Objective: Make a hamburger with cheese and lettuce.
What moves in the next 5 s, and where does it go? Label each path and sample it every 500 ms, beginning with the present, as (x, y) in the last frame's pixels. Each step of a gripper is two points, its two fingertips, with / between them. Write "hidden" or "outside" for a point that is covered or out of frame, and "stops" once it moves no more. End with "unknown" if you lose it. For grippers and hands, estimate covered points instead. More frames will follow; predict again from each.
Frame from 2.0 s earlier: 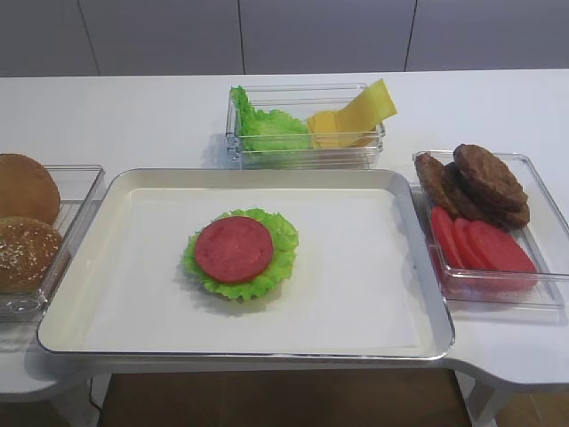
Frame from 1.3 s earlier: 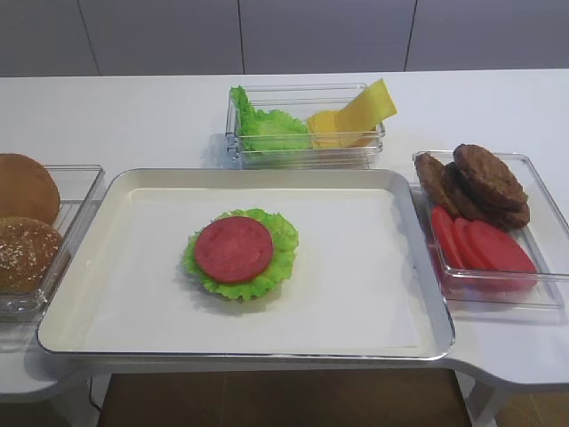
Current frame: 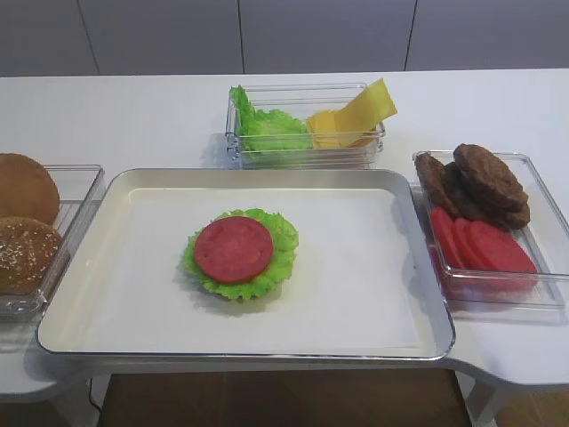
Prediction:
robot's right gripper: outside (483, 111)/(528, 113) (462, 147)/(503, 146) (452, 151)/(490, 150) (453, 153)/(492, 151) (455, 158)/(493, 155) (454, 163)/(492, 160) (456, 166)/(493, 163) (461, 166)/(489, 163) (459, 166)/(483, 164) (468, 153)/(483, 152)

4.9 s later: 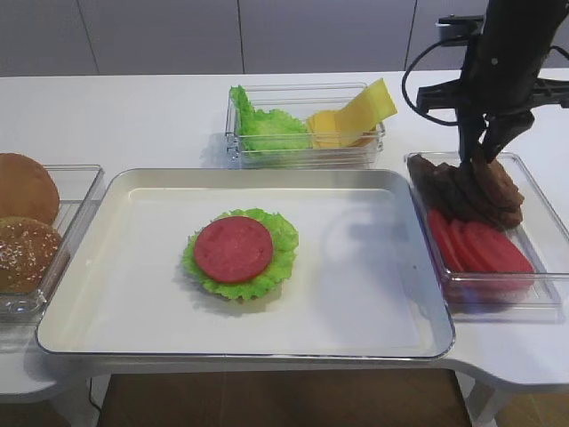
brown meat patty: (496, 178) (497, 176) (490, 169) (489, 158) (489, 148) (452, 153) (402, 164) (351, 173) (300, 183) (283, 192) (277, 200)
robot's right gripper: (464, 156)/(482, 155) (470, 148)/(485, 147) (471, 138)/(486, 137) (478, 112)/(493, 112) (493, 123)/(508, 123) (449, 127)/(463, 127) (404, 124)/(418, 124) (333, 125)/(346, 124) (282, 149)/(295, 147) (258, 163)/(272, 161) (254, 176)/(268, 172)

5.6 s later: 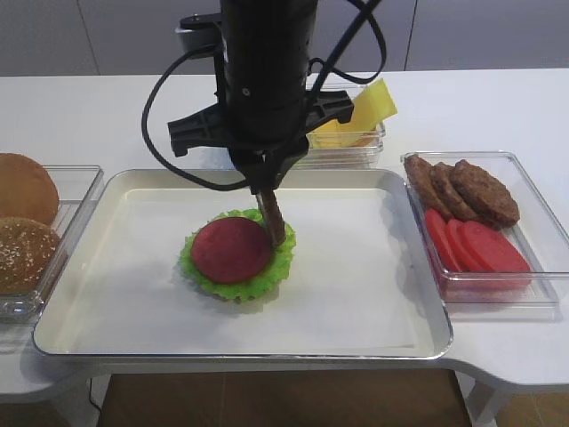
brown meat patty: (269, 212) (269, 214) (269, 216) (268, 218) (268, 218) (267, 217) (264, 213) (253, 220) (231, 238) stops
robot's right gripper: (255, 181)/(269, 178) (255, 185)/(268, 182) (253, 186)/(266, 183) (251, 188)/(264, 185) (250, 189)/(264, 185) (249, 189)/(264, 186) (244, 191)/(267, 185) (237, 195)/(263, 190) (227, 202)/(255, 196) (229, 155)/(270, 149) (316, 110)/(357, 103)

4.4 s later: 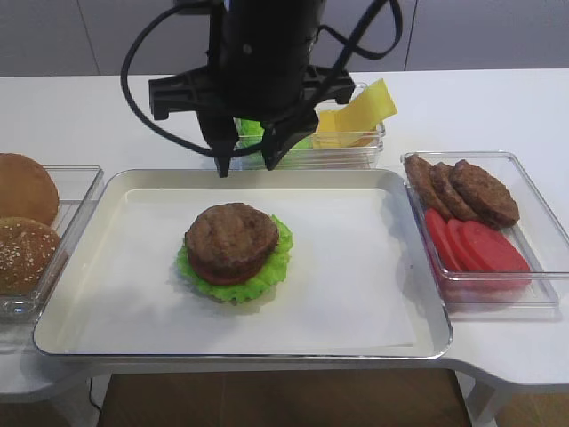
robot's right gripper: (223, 170)/(262, 163) (291, 113)/(332, 107) (429, 110)/(475, 102) (555, 182)/outside outside outside stops

